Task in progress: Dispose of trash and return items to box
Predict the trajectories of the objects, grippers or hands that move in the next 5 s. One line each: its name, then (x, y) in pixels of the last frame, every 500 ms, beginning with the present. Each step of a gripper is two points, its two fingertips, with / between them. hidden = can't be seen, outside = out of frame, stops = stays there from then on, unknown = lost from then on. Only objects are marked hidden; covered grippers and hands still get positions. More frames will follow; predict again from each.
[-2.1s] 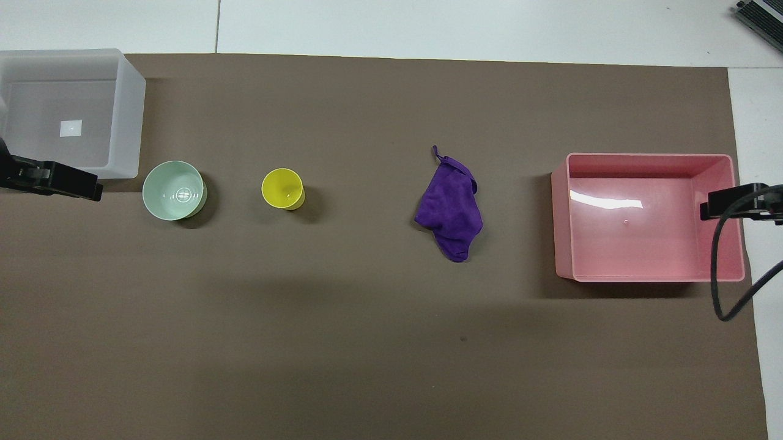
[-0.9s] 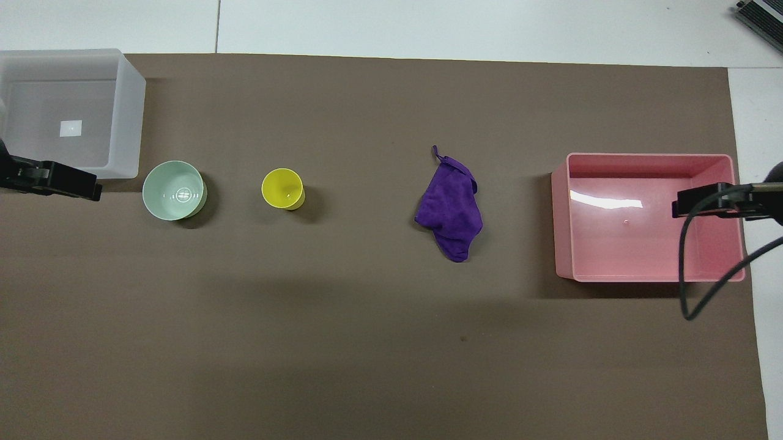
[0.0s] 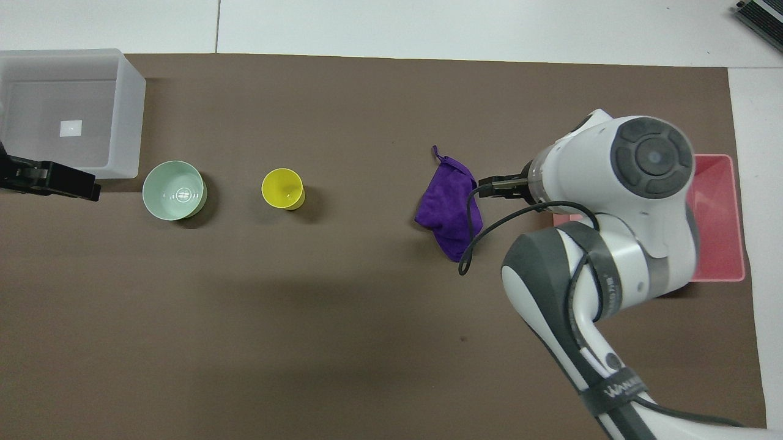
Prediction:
purple cloth: (450, 208) (450, 208) (450, 208) (454, 206) (488, 200) (563, 195) (644, 203) (650, 214) (625, 225) stops
pale green bowl: (174, 191) (174, 191) (174, 191) (174, 191) (174, 191) (174, 191) (174, 191) (176, 190) (181, 186) (166, 169) (92, 109)
robot's left gripper: (95, 192)/(28, 185) (96, 193)/(29, 186) (97, 188)/(30, 182) (98, 181)/(32, 175) (123, 171)/(67, 169) (152, 184)/(104, 189) (164, 189)/(123, 206) (169, 191)/(138, 209) (160, 199)/(159, 199) (133, 172)/(132, 172) (52, 104)/(51, 104)
robot's right gripper: (542, 189)/(491, 191) (480, 196)/(436, 201) (471, 206)/(435, 211) (461, 212)/(455, 212) (478, 209)/(472, 208) (575, 191)/(568, 190) (664, 207)/(657, 206) (651, 224)/(645, 223) (660, 223)/(626, 217) (675, 205)/(622, 199) (723, 210)/(663, 203)

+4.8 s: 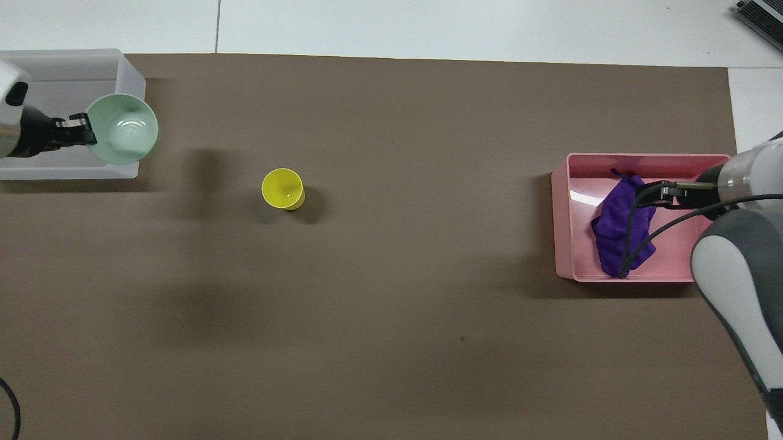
pale green bowl: (121, 128) (58, 86) (49, 96) (58, 107) (65, 114) (66, 116) hidden (67, 119) stops
yellow cup: (283, 189) (283, 189) (283, 189) (283, 189) (283, 189) (283, 189) (283, 189) (283, 189) (282, 188) (278, 182) (186, 139)
robot's left gripper: (89, 135)/(88, 136) (27, 94)/(26, 94) (20, 105)/(19, 105) (34, 118)/(32, 118) (48, 104)/(17, 105) (99, 104)/(46, 95) (226, 151)/(180, 141) (278, 185)/(239, 179) (269, 189)/(261, 189) (250, 168)/(248, 168) (102, 104)/(100, 104)
robot's right gripper: (698, 208)/(642, 202) (769, 212)/(702, 205) (782, 215)/(714, 209) (780, 215)/(712, 209) outside/(717, 208) outside/(719, 208) outside/(716, 208) outside/(715, 208) outside/(715, 208) stops

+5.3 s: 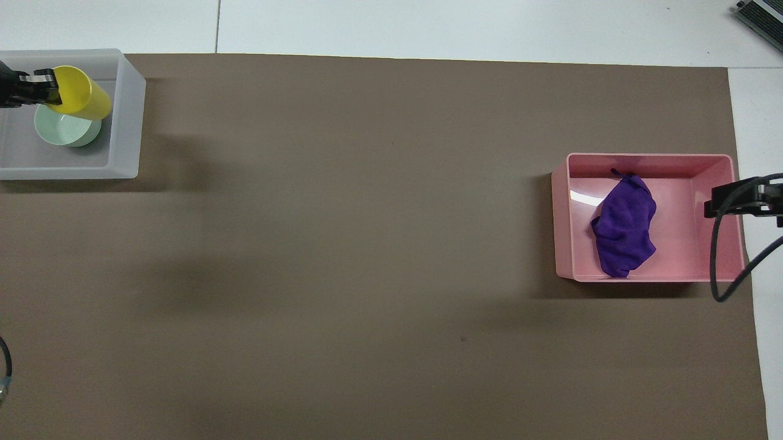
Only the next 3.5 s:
yellow cup: (76, 93) (68, 95) (44, 109) (52, 108) (58, 111) (60, 113) (60, 114) hidden
robot's left gripper: (43, 98)/(41, 98) (19, 115)/(17, 116) (30, 111)/(28, 112) (36, 114)/(34, 115) (41, 106)/(14, 114) (53, 92)/(0, 94) (138, 147)/(78, 140) (159, 198)/(94, 188)

